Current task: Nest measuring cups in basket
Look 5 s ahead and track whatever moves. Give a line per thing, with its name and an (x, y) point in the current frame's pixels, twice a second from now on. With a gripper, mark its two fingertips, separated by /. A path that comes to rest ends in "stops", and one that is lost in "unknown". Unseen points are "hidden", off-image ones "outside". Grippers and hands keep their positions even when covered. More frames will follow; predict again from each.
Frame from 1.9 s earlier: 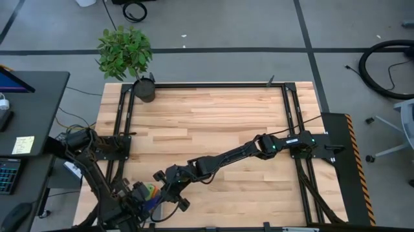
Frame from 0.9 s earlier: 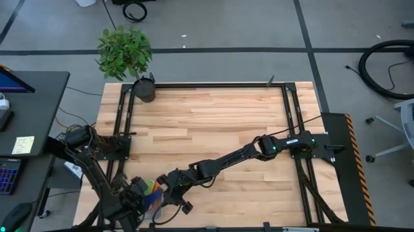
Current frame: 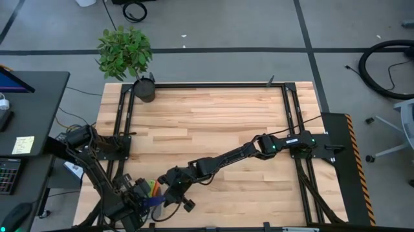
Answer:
nested colorful measuring cups: (150, 195) (151, 197) (153, 201) (155, 204) (156, 206) (158, 206) (160, 206) (161, 206) (162, 206) stops
gray plastic basket: (141, 204) (141, 203) (141, 204) (145, 206) (147, 208) (149, 208) (151, 208) (151, 208) (152, 209) (155, 208) (157, 207)
robot's left gripper: (140, 191)/(140, 191) (140, 192)/(140, 192) (144, 197)/(144, 197) (149, 198)/(149, 198) (148, 201)/(148, 201) (151, 205)/(151, 206) (153, 206)/(153, 206) (152, 206)/(153, 206) (153, 207)/(154, 208) (157, 208)/(157, 208) (160, 206)/(160, 206)
robot's right gripper: (165, 209)/(165, 209) (165, 207)/(165, 207) (161, 196)/(161, 196) (160, 196)/(160, 196) (160, 196)/(160, 196) (159, 197)/(159, 197) (159, 195)/(159, 195) (170, 200)/(170, 200) (168, 202)/(168, 202) stops

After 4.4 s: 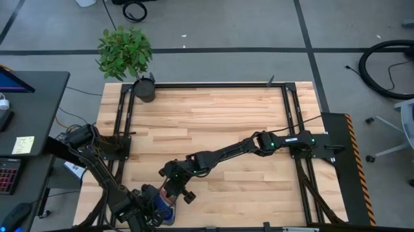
robot's left gripper: (156, 208)/(156, 208) (159, 206)/(160, 206) (159, 206)/(159, 207) (158, 207)/(159, 207) (161, 210)/(161, 210) (165, 211)/(165, 211) (163, 208)/(163, 208) (153, 194)/(153, 194) (146, 178)/(146, 178) (142, 160)/(142, 160) (140, 145)/(140, 145)
robot's right gripper: (167, 199)/(167, 199) (165, 201)/(165, 201) (166, 198)/(166, 198) (173, 195)/(173, 195) (172, 198)/(172, 198) (168, 198)/(168, 198) (167, 198)/(167, 198) (157, 171)/(157, 171) (158, 150)/(158, 150) (179, 134)/(179, 134) (210, 126)/(210, 126)

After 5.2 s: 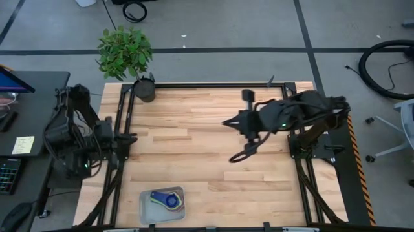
robot's left gripper: (138, 139)/(138, 140) (133, 124)/(133, 124) (128, 109)/(128, 109) (125, 97)/(125, 97) (126, 99)/(126, 99) (133, 114)/(133, 114) (138, 130)/(138, 130) (144, 142)/(144, 142) (149, 152)/(149, 152) (149, 159)/(149, 159) (150, 157)/(150, 158)
robot's right gripper: (222, 124)/(222, 124) (253, 112)/(253, 112) (281, 98)/(281, 98) (290, 92)/(290, 92) (269, 110)/(269, 110) (265, 118)/(265, 118) (259, 126)/(259, 126) (253, 132)/(253, 132) (251, 133)/(251, 133) (248, 136)/(248, 136) (248, 136)/(248, 136)

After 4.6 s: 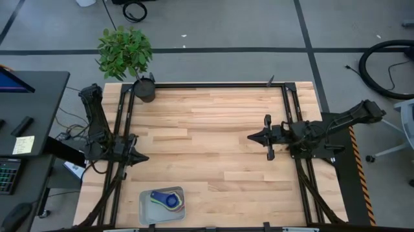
robot's right gripper: (247, 137)/(247, 137) (250, 133)/(250, 133) (256, 129)/(256, 129) stops

